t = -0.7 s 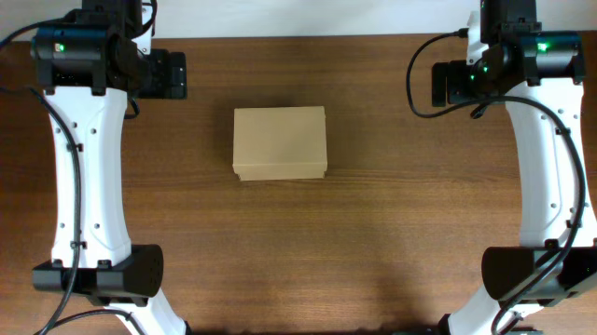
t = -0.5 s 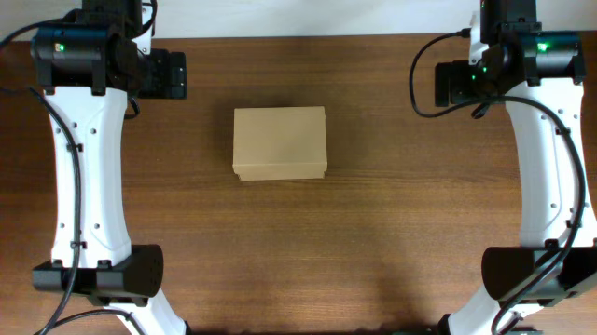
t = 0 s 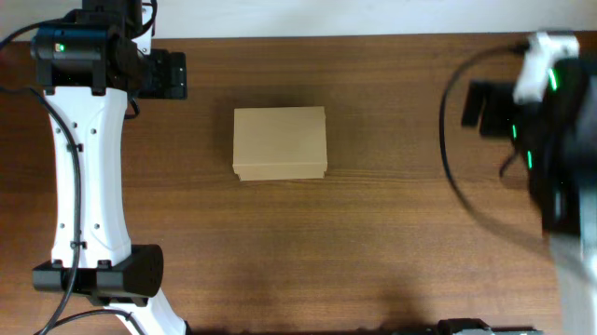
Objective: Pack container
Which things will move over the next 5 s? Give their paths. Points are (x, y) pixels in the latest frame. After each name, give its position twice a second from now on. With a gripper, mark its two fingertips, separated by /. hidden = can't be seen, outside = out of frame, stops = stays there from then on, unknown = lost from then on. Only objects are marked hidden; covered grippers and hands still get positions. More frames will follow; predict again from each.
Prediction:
robot's left gripper: (116, 86)/(176, 85) (116, 86)/(176, 85) (116, 86)/(176, 85) (116, 86)/(176, 85) (116, 86)/(176, 85) (119, 127)/(182, 128) (101, 179)/(167, 173) (105, 180)/(166, 169) (109, 198)/(165, 183) (121, 207)/(173, 194) (132, 219)/(182, 207)
robot's right gripper: (471, 86)/(537, 88) (446, 204)/(504, 204) (423, 225)/(472, 225) stops

